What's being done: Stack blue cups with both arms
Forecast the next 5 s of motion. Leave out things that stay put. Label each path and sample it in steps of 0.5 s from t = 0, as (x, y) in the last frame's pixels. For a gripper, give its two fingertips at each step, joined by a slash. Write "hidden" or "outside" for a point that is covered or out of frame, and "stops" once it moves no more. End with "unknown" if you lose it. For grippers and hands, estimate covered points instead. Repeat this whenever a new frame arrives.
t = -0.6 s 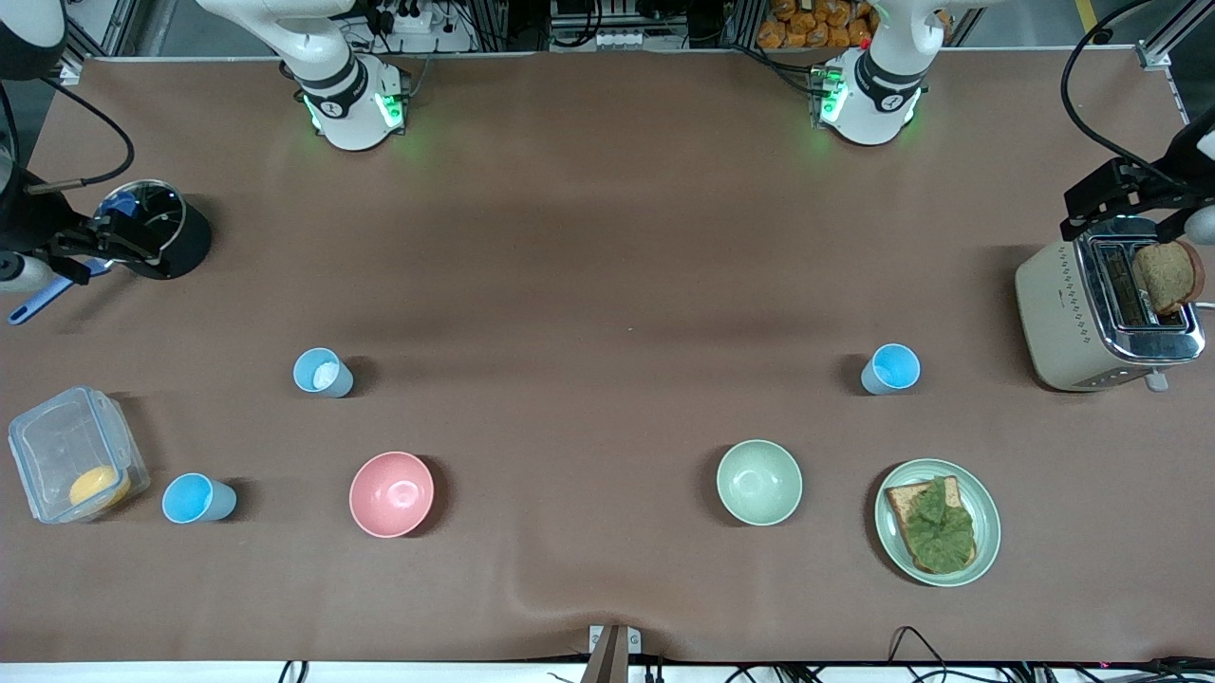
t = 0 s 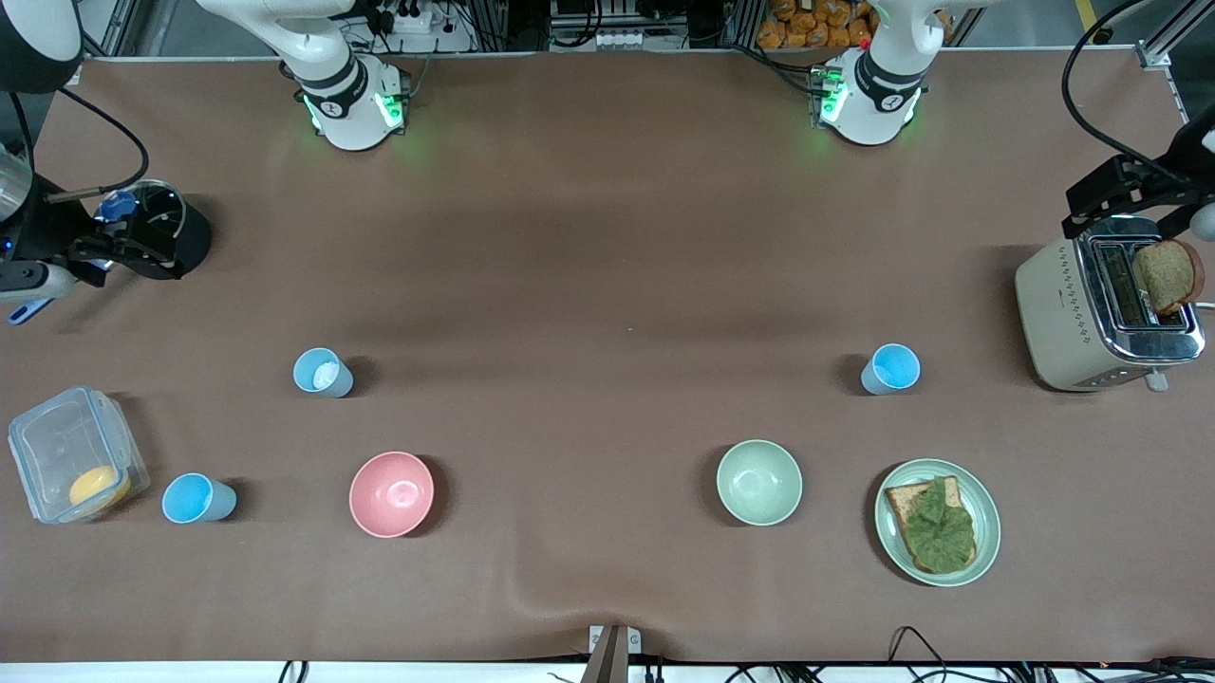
pale blue cup: (323, 372) (323, 372) (323, 372) (324, 372) (326, 373) (325, 373) (341, 368) (385, 364) hidden hidden hidden
robot's left gripper: (1068, 233)/(1155, 233) (1021, 271)/(1099, 271) (994, 305)/(1067, 306) (935, 355)/(1001, 352) (897, 388)/(956, 386) (892, 383)/(948, 382) (891, 377)/(946, 375) (885, 364)/(939, 364) (885, 364)/(916, 361) (889, 364)/(891, 364) (900, 380)/(902, 380)
robot's right gripper: (107, 280)/(179, 273) (157, 289)/(223, 280) (240, 329)/(299, 323) (286, 368)/(340, 364) (312, 370)/(362, 366) (330, 363)/(355, 361) (339, 360)/(341, 360) (451, 334)/(453, 334) (579, 300)/(582, 300) (600, 307)/(612, 310) (582, 305)/(632, 317)

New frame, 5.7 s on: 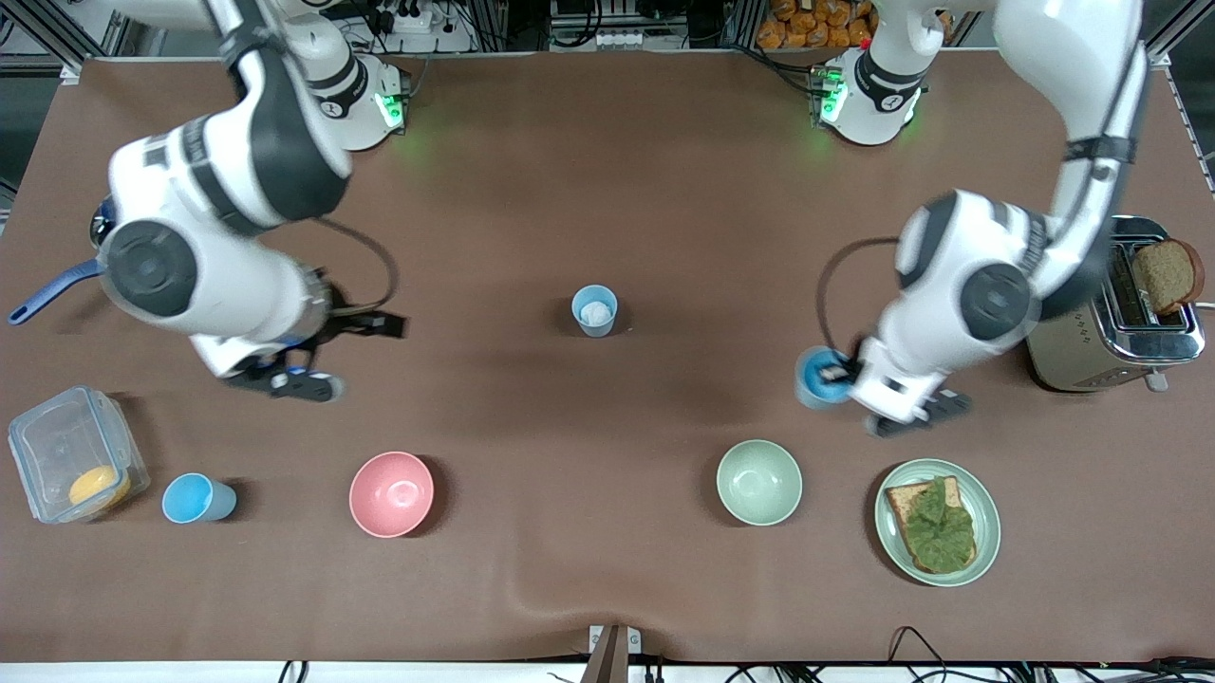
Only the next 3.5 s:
bright blue cup: (824, 378) (718, 338) (613, 298) (595, 304) stops
robot's left gripper: (835, 376)/(837, 375) (688, 304)/(691, 303) (619, 290)/(621, 289) (616, 288)/(618, 288) (609, 287)/(611, 287) (595, 307)/(626, 302) (756, 356)/(820, 343) (915, 351)/(986, 336)
robot's right gripper: (329, 319)/(392, 329) (202, 365)/(265, 358) (202, 363)/(260, 354) (152, 273)/(217, 261) (77, 266)/(156, 253) (49, 273)/(126, 264) (52, 274)/(129, 265) (82, 274)/(159, 260)

